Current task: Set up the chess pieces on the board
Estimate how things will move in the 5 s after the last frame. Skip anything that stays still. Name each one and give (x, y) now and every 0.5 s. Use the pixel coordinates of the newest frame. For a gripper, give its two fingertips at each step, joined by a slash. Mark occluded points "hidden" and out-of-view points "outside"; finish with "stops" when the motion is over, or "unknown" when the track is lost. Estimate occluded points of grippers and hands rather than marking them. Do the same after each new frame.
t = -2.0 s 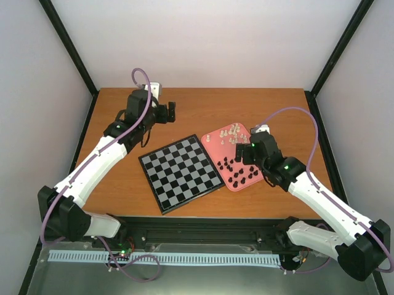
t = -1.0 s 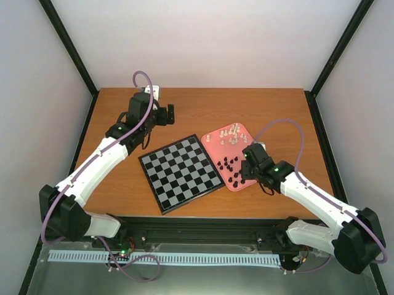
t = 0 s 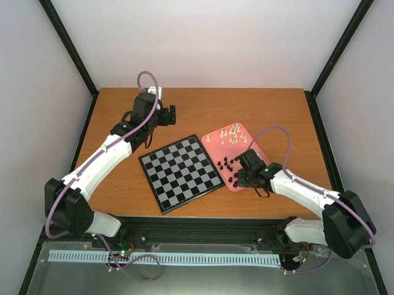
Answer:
left gripper: (173, 108)/(173, 122) (173, 108)/(173, 122) (173, 108)/(173, 122) (172, 108)/(172, 122) (172, 108)/(172, 122) (172, 108)/(172, 122) (170, 108)/(170, 122) (164, 108)/(165, 121) (157, 107)/(158, 121) (154, 108)/(155, 121) (152, 109)/(155, 123)
right gripper: (241, 184)/(241, 178) (241, 183)/(241, 178) (241, 183)/(241, 179) (241, 179)/(241, 175) (239, 176)/(239, 172) (224, 179)/(223, 175) (207, 186)/(205, 183) (195, 192)/(192, 189) (187, 195)/(185, 192) stops

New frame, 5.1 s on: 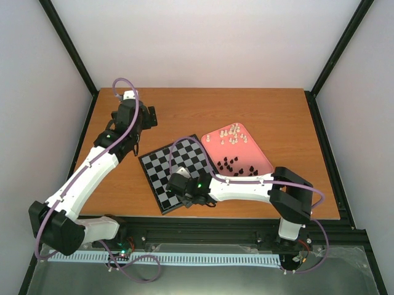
right gripper: (188, 197)/(185, 194) (188, 195)/(185, 192) (188, 196)/(185, 192) (187, 197)/(184, 192) (200, 194)/(196, 189) (222, 188)/(220, 183) (230, 187)/(228, 182) (233, 188)/(231, 183) stops

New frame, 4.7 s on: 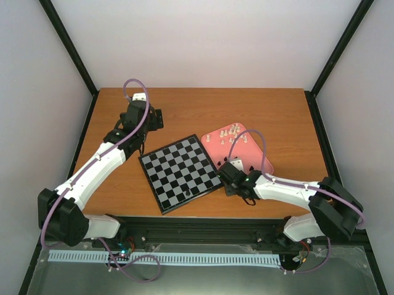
right gripper: (233, 187)/(232, 184) (233, 187)/(232, 183) (232, 185)/(231, 182) (217, 188)/(215, 185) (201, 191)/(199, 188) (195, 193)/(193, 189) stops

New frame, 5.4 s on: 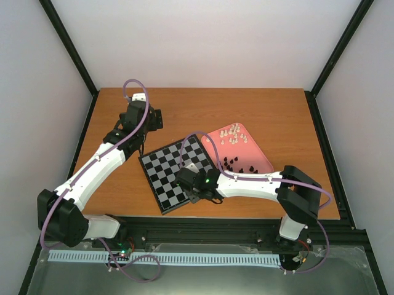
right gripper: (196, 195)/(192, 191) (198, 195)/(195, 190) (212, 193)/(209, 187) (229, 188)/(227, 183) (237, 181)/(235, 176) (238, 175)/(237, 169) (239, 173)/(238, 169) (239, 173)/(238, 169) (216, 181)/(214, 178) (190, 191)/(188, 188) (181, 198)/(178, 195)

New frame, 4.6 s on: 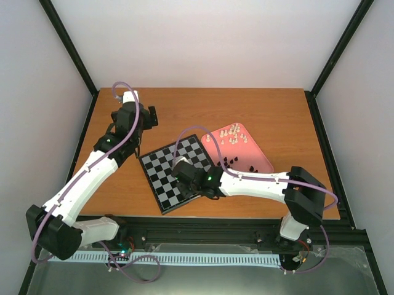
left gripper: (152, 109)/(155, 122) (152, 112)/(155, 126) (152, 112)/(155, 126) (152, 112)/(155, 126) (152, 112)/(155, 126) (153, 113)/(156, 126) (155, 113)/(157, 127) (157, 114)/(159, 127) stops
right gripper: (187, 193)/(185, 190) (179, 200)/(177, 197) (180, 199)/(178, 196) (181, 199)/(178, 196) (181, 199)/(178, 196) (194, 195)/(191, 191) (215, 188)/(213, 183) (235, 180)/(233, 175) (235, 179)/(233, 173) stops

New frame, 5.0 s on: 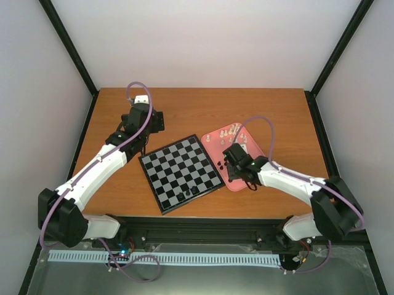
left gripper: (160, 114)/(161, 127) (158, 113)/(159, 127) (154, 112)/(156, 125) (152, 112)/(155, 126) (152, 112)/(155, 126) (153, 114)/(156, 127) (153, 114)/(156, 127) (154, 114)/(156, 127) (155, 114)/(157, 127) stops
right gripper: (233, 176)/(232, 172) (190, 189)/(187, 186) (169, 201)/(166, 198) (172, 205)/(169, 202) (173, 204)/(170, 201) (174, 204)/(172, 200) (175, 203)/(172, 198) (182, 197)/(179, 192) (210, 187)/(207, 182) (228, 180)/(226, 175) (229, 181)/(227, 176)

